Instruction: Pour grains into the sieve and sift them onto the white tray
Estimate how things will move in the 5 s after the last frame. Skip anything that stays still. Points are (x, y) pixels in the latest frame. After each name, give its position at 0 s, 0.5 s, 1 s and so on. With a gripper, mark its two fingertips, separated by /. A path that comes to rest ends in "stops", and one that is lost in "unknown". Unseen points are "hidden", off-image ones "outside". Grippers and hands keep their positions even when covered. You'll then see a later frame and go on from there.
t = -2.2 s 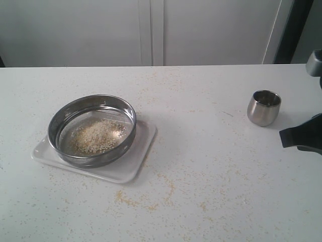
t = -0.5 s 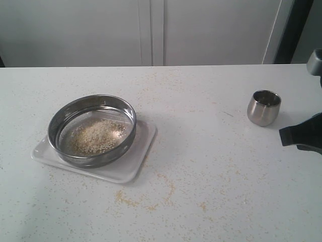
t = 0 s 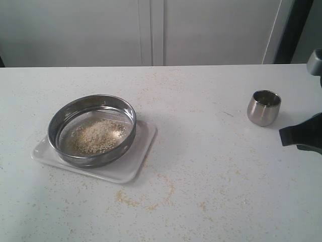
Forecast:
robot's left gripper: outside outside outside outside (36, 105)/(38, 105) (57, 100)/(58, 100) (50, 101)/(67, 104) (53, 112)/(70, 115) (56, 121)/(70, 124) (57, 122)/(69, 124) (62, 122)/(66, 122)

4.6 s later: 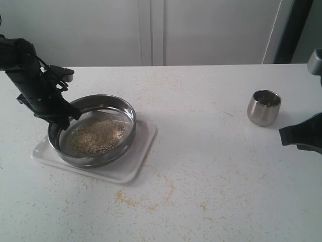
round metal sieve: (92, 131) (93, 132) (91, 132) (85, 129) (81, 127) (87, 127) (95, 126) (91, 126) (83, 119) (86, 120) (94, 129)
robot's left gripper: (57, 122)/(69, 124) (62, 123)/(66, 123) (57, 121)/(61, 122) (57, 118)/(61, 118) (47, 119)/(51, 118) (48, 124)/(52, 124) (45, 122)/(50, 122) (72, 117)/(76, 117) (51, 119)/(55, 119) (52, 117)/(56, 116) (66, 116)/(70, 116)

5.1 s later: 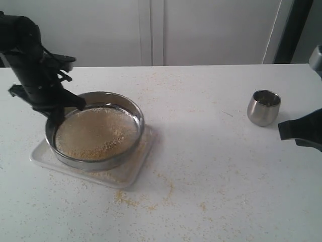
round metal sieve: (95, 131) (96, 132) (97, 133) (86, 133) (98, 136) (91, 129) (90, 131) (90, 134) (95, 136) (90, 126) (96, 128)
robot's left gripper: (52, 116)/(56, 116) (53, 108)/(58, 108) (58, 122)/(62, 122) (47, 124)/(52, 123) (60, 124)/(65, 124) (60, 124)/(64, 124) (64, 128)/(68, 128) (51, 125)/(56, 124) (47, 123)/(52, 123) (62, 124)/(67, 124) (57, 129)/(61, 129)

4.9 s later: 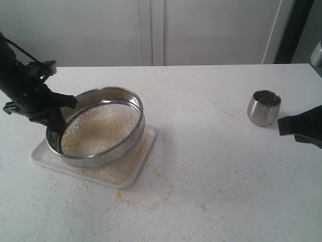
round metal sieve: (96, 127) (98, 133) (86, 127) (78, 132) (72, 135) (65, 130) (86, 129) (108, 135) (130, 141) (159, 148) (189, 158)
robot's left gripper: (63, 125)/(68, 124) (58, 129)/(62, 128) (39, 125)/(44, 124) (56, 125)/(61, 125) (43, 123)/(48, 123) (31, 128)/(36, 127) (49, 126)/(54, 125) (62, 129)/(66, 128) (87, 132)/(92, 131) (124, 134)/(128, 134) (157, 142)/(161, 142)

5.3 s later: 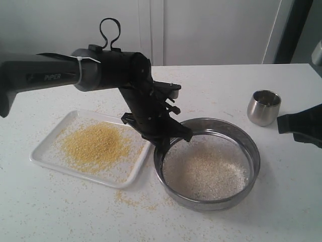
round metal sieve: (207, 164) (207, 168) (208, 172) (208, 175) stops
robot's left gripper: (169, 145)/(173, 146) (169, 146)/(173, 147) (169, 150)/(173, 152) (163, 150)/(179, 155) (160, 149)/(180, 155) (154, 126)/(174, 131) (156, 119)/(157, 119) (107, 102)/(108, 102) (49, 83)/(51, 83) (27, 83)/(29, 83) (2, 100)/(5, 99)

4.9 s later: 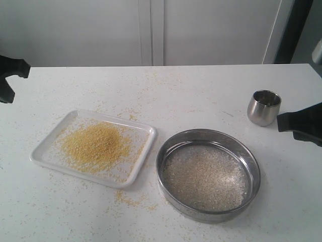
robot's left gripper: (9, 94)/(11, 94) outside outside outside outside outside outside stops
robot's right gripper: (296, 133)/(296, 133) (296, 133)/(296, 133) (296, 133)/(296, 133) (296, 133)/(296, 133) (296, 133)/(296, 133) (296, 133)/(296, 133) (296, 133)/(296, 133) (296, 133)/(296, 133) (298, 132)/(298, 132) outside outside

